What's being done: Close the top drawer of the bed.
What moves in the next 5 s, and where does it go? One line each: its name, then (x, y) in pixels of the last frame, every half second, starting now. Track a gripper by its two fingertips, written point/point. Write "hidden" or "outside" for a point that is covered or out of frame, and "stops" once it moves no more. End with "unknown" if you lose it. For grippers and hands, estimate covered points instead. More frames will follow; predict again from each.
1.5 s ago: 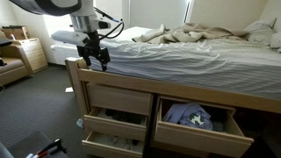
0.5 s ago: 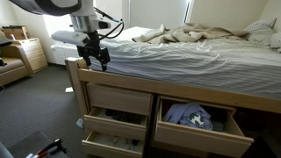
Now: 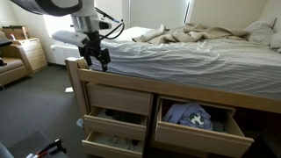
gripper: (106, 70)/(92, 66) (131, 96)/(121, 84) (137, 108)/(127, 93) (160, 139)/(156, 118) outside/(170, 140) outside outside outside outside outside outside

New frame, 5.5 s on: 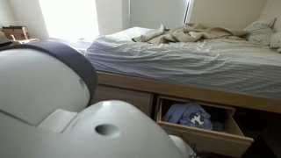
gripper: outside outside outside outside outside (188, 131)/(173, 128) (196, 127)/(180, 124) (190, 145)/(174, 140) (185, 156)/(170, 149) (178, 149)/(164, 143) (184, 145)/(170, 140)

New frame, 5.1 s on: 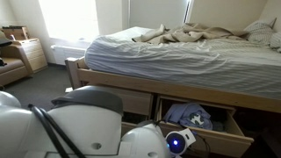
wooden drawer with purple clothes: (199, 127) (199, 127) (199, 127) (199, 127) (199, 126) (198, 122) (197, 119) stops
gripper: (184, 145)/(170, 140) (187, 148)/(173, 142) (188, 140)/(174, 135) (191, 143)/(176, 139) (188, 139)/(174, 135) (178, 107)/(167, 106) (178, 103)/(166, 102) (184, 124)/(171, 123) (181, 123)/(169, 121) (173, 114)/(162, 113) (173, 114)/(162, 113)

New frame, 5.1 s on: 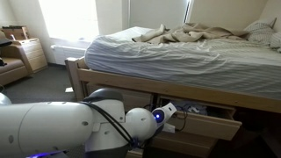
gripper: (173, 114)/(162, 113) (176, 112)/(165, 111) (179, 109)/(168, 108) (177, 116)/(166, 115) (176, 118)/(165, 117) (174, 113)/(163, 111) (172, 112)/(161, 110) (170, 115)/(159, 113) (166, 105)/(155, 104) (166, 104)/(155, 104) (169, 110)/(159, 110)

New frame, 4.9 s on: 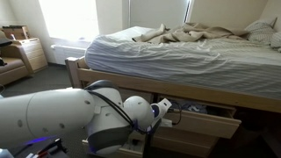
gripper: (169, 110)/(159, 110) (171, 113)/(161, 113) (171, 109)/(160, 109) (166, 105)/(155, 105) (165, 109)/(155, 110) (166, 113)/(155, 113) (163, 110)/(153, 110) (162, 110)/(152, 109) (165, 114)/(154, 113) (167, 111)/(156, 110) (167, 102)/(156, 101)

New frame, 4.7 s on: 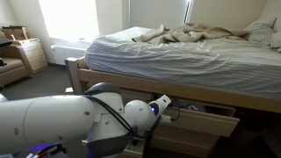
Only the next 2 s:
gripper: (168, 105)/(157, 105) (166, 105)/(155, 103) (173, 111)/(162, 110) stops

